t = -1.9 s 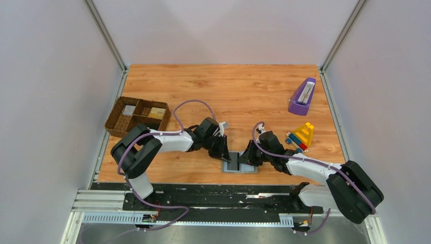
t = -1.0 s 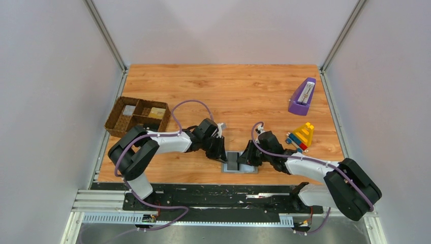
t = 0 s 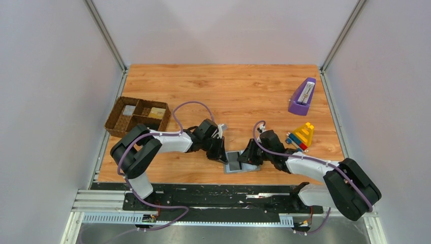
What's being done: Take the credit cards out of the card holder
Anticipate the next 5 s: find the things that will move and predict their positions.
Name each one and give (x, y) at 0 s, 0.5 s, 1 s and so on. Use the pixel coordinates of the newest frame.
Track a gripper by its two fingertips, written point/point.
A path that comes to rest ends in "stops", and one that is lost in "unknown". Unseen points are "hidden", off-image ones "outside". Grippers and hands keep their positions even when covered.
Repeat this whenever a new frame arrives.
black credit card: (235, 160) (234, 161) (235, 161) (236, 162) (236, 162) (236, 162) (236, 162) (236, 162) (237, 161) (241, 157) (249, 149)
robot's right gripper: (238, 159)/(240, 160) (239, 160)/(239, 160) (240, 161)/(240, 161) (243, 161)/(243, 161) (244, 160)/(245, 161) (242, 161)/(244, 162) (241, 161)/(243, 161) (240, 160)/(242, 161) (241, 160)/(241, 160) (246, 158)/(246, 158) (253, 147)/(253, 147)

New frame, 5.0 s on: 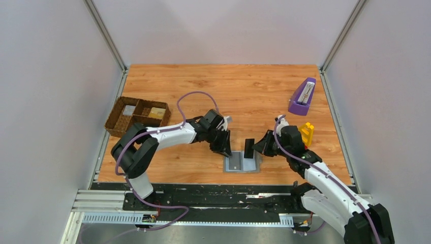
black credit card: (249, 148) (240, 144) hidden hidden hidden (230, 140) (224, 139) (202, 130) (165, 117) (147, 118) (144, 121)
robot's left gripper: (229, 156)/(232, 156) (224, 131)/(229, 131) (220, 137)/(226, 134) (221, 137)/(228, 133) (225, 134)/(229, 131) (228, 136)/(228, 136) (224, 140)/(224, 140) (198, 123)/(198, 123) (159, 106)/(159, 106) (144, 116)/(144, 116) (143, 118)/(143, 118)
robot's right gripper: (253, 146)/(253, 146) (243, 143)/(243, 143) (234, 140)/(234, 140) (235, 139)/(235, 139) (234, 141)/(234, 141) (230, 147)/(234, 143) (234, 146)/(248, 135) (231, 156)/(244, 142) (229, 163)/(240, 148) (228, 168)/(239, 153) (229, 168)/(239, 152)

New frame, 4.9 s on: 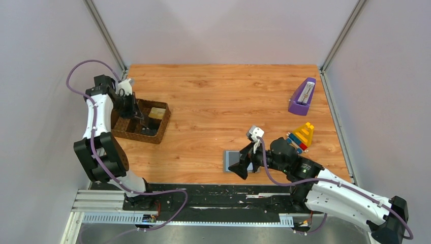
black credit card: (144, 121) (144, 123) (147, 124) (148, 126) stops
robot's left gripper: (143, 118)/(143, 118) (146, 122)/(146, 122) (149, 120)/(149, 120) (152, 125)/(152, 125) (150, 127)/(152, 126) (148, 125)/(150, 124) (146, 124)/(148, 123) (150, 123)/(150, 123) (150, 128)/(150, 128) (150, 118)/(151, 118) (174, 113)/(174, 113)
robot's right gripper: (229, 168)/(239, 152) (230, 167)/(240, 151) (231, 165)/(241, 150) (231, 165)/(241, 149) (232, 165)/(242, 149) (232, 165)/(242, 149) (232, 164)/(242, 148) (232, 164)/(242, 148) (232, 163)/(243, 147) (232, 154)/(248, 147) (236, 150)/(247, 149)

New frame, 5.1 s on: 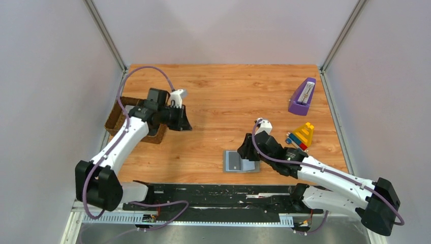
grey-blue card holder: (242, 162) (242, 162) (241, 162) (241, 162) (238, 162) (233, 162) stops
robot's left gripper: (191, 129)/(192, 129) (206, 146)/(207, 146) (196, 134)/(200, 136) (197, 136)/(201, 137) (204, 145)/(207, 146) (214, 149)/(215, 149) (220, 156)/(221, 156) (223, 158)/(224, 158) (228, 158)/(229, 158) (235, 163)/(236, 163) (232, 161)/(234, 161)
robot's right gripper: (239, 150)/(244, 150) (235, 158)/(247, 159) (229, 160)/(242, 160) (230, 160)/(241, 161) (228, 161)/(238, 162) (225, 161)/(234, 162) (222, 160)/(230, 160) (223, 161)/(231, 161) (222, 161)/(234, 162) (232, 159)/(242, 160) (236, 160)/(241, 161)

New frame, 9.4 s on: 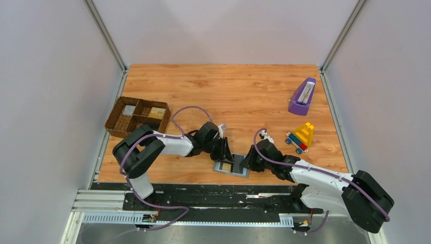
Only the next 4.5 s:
robot's left gripper: (231, 163)/(234, 162) (232, 163)/(233, 163) (232, 163)/(232, 163) (231, 163)/(231, 163) (228, 161)/(228, 161) (225, 161)/(225, 161) (223, 161)/(223, 161) (223, 161)/(223, 161) stops
robot's right gripper: (241, 164)/(244, 165) (241, 164)/(243, 164) (241, 163)/(243, 164) (240, 163)/(242, 164) (240, 163)/(243, 164) (241, 163)/(245, 164) (230, 164)/(235, 159) (226, 176)/(232, 168) (224, 172)/(228, 166) (224, 167)/(224, 167)

